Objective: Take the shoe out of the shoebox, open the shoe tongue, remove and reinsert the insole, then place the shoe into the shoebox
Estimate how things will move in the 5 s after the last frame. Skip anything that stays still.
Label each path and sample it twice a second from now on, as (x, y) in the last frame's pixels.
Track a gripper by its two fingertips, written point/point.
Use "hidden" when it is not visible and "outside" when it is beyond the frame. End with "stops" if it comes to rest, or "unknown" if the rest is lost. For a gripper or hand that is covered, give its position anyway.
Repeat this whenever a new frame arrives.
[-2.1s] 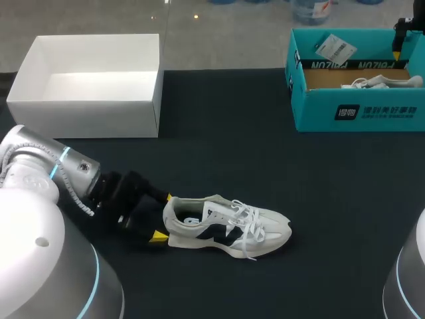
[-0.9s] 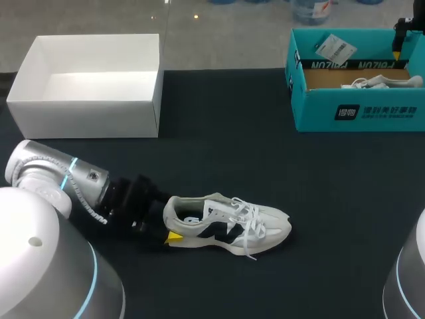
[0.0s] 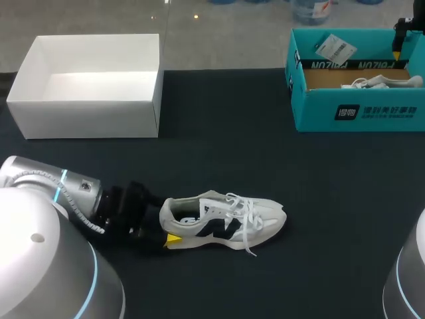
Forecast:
robot's right gripper: (398, 59)/outside (398, 59)/outside (380, 66)/(415, 69) (343, 89)/(379, 92) (309, 120)/(345, 124) (294, 135)/(329, 137) (287, 134)/(322, 137) (245, 149)/(280, 153) (214, 169)/(251, 174) (208, 176)/(245, 182) (205, 189)/(243, 191)

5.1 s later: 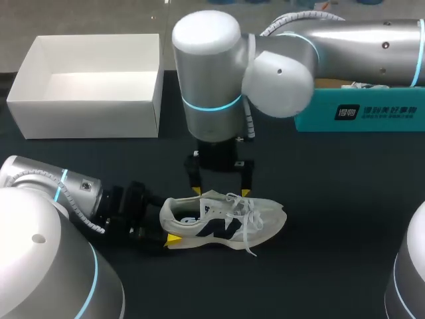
robot's right gripper: (203, 194)/(240, 195) (195, 216)/(232, 214) (206, 213)/(232, 210) (221, 206)/(222, 206) (249, 205)/(250, 205) (268, 207)/(269, 207) (260, 215)/(272, 217) (228, 192)/(266, 192) (201, 179)/(239, 174) (194, 189)/(227, 173) (198, 196)/(215, 176)

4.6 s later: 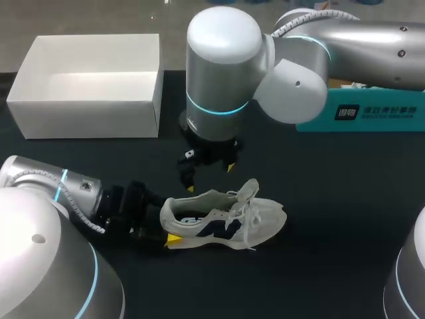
robot's right gripper: (191, 188)/(223, 171) (202, 196)/(214, 179) (211, 185)/(211, 185) (212, 188)/(212, 188) (207, 189)/(207, 189) (197, 200)/(197, 200) (201, 203)/(201, 203) (201, 204)/(201, 204) (209, 213)/(209, 213) (212, 220)/(212, 220) (212, 220)/(212, 214)

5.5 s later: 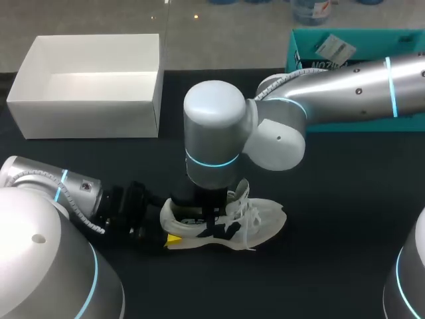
robot's right gripper: (210, 228)/(210, 219) (211, 229)/(211, 229) (216, 219)/(216, 219) (215, 212)/(215, 212) (211, 221)/(211, 217) (211, 226)/(211, 213) (211, 228)/(211, 217) (211, 226)/(211, 220) (211, 227)/(211, 227) (211, 220)/(211, 219) (217, 213)/(217, 213)

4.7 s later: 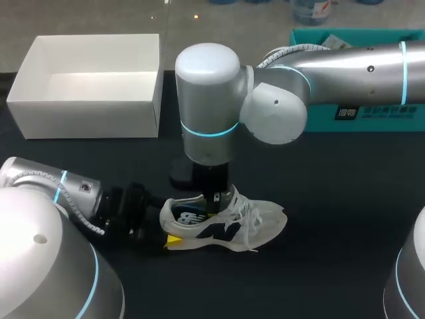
black insole: (224, 223) (222, 217) (222, 214) (224, 215) (220, 210) (217, 210) (215, 212) (208, 206) (204, 204) (200, 203) (195, 194)
robot's right gripper: (213, 216)/(213, 216) (215, 205)/(215, 205) (209, 201)/(210, 201) (218, 203)/(218, 203) (213, 194)/(213, 194) (208, 207)/(208, 195) (212, 206)/(212, 202) (202, 192)/(202, 192) (195, 199)/(195, 188) (202, 195)/(200, 182) (192, 200)/(190, 188)

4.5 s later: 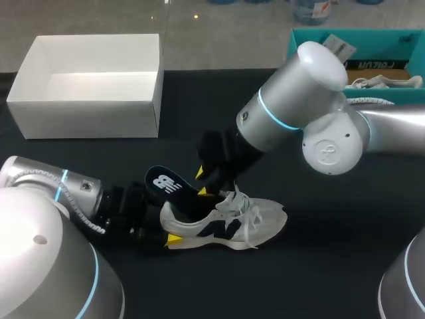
black insole: (200, 203) (195, 194) (189, 186) (184, 177) (183, 173) (181, 165) (189, 141) (211, 122) (225, 111) (250, 104) (257, 96)
robot's right gripper: (202, 195)/(200, 182) (192, 200)/(190, 188) (187, 192)/(187, 190) (173, 164)/(173, 163) (174, 156)/(174, 155) (174, 156)/(174, 155) (181, 127)/(181, 126) (207, 114)/(206, 113) (221, 103)/(221, 102) (252, 93)/(252, 92) (258, 84)/(258, 83)

